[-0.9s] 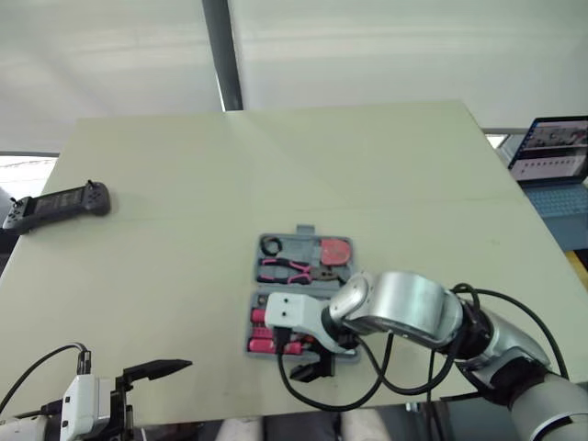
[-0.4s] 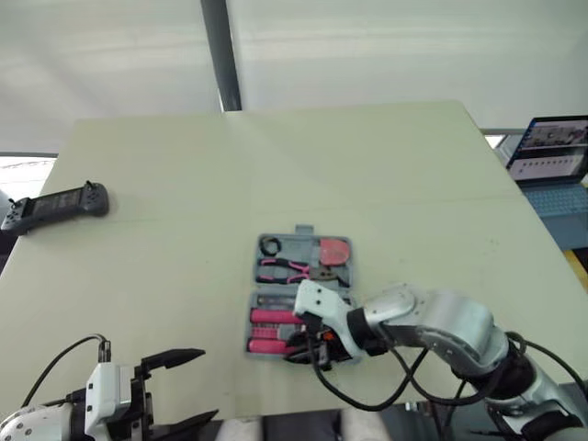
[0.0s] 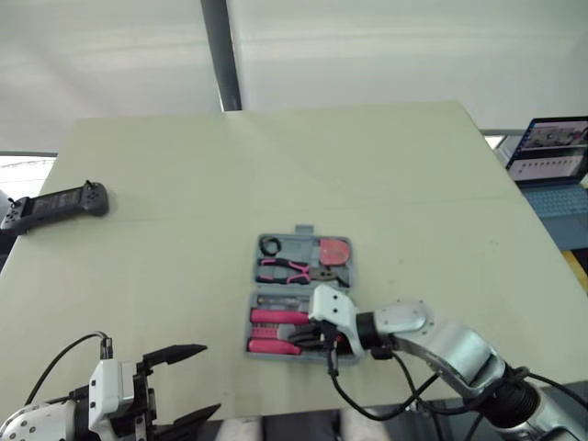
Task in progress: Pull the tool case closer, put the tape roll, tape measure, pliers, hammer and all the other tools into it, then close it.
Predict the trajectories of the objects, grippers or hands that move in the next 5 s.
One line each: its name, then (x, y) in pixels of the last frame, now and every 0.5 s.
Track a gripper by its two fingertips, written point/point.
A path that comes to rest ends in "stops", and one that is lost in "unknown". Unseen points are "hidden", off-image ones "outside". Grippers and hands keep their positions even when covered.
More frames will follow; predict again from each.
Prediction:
left gripper: (208, 347)/(221, 404) (204, 348)/(218, 404) (204, 350)/(219, 407) (203, 350)/(218, 407) (202, 349)/(217, 406) (188, 333)/(210, 374) (175, 328)/(201, 362) (191, 311)/(208, 332) (225, 287)/(225, 289) (246, 283)/(246, 286) (260, 284)/(260, 287)
right gripper: (288, 337)/(292, 345) (287, 341)/(289, 346) (286, 342)/(288, 346) (286, 342)/(288, 347) (286, 343)/(288, 347) (360, 327)/(353, 347) (415, 334)/(400, 365) (410, 325)/(399, 347) (387, 301)/(387, 304) (373, 296)/(373, 299) (361, 293)/(361, 295)

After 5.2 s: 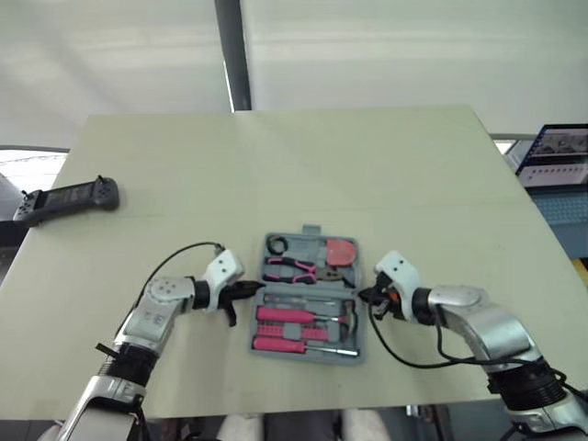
grey tool case with pink tools: (305, 298) (309, 310) (312, 322) (316, 334) stops
left gripper: (266, 284)/(266, 287) (266, 297)/(266, 300) (266, 310)/(266, 313) (266, 323)/(266, 326) (255, 321)/(255, 324) (243, 320)/(243, 322) (249, 346)/(249, 349) (262, 377)/(262, 381) (270, 387)/(270, 391) (275, 392)/(275, 396) (277, 392)/(277, 396)
right gripper: (357, 292)/(357, 295) (358, 302)/(358, 305) (359, 312)/(359, 315) (359, 322)/(359, 324) (365, 324)/(365, 327) (371, 327)/(371, 330) (385, 316)/(385, 319) (389, 300)/(389, 303) (370, 291)/(370, 293) (349, 280)/(350, 282) (336, 271)/(339, 274)

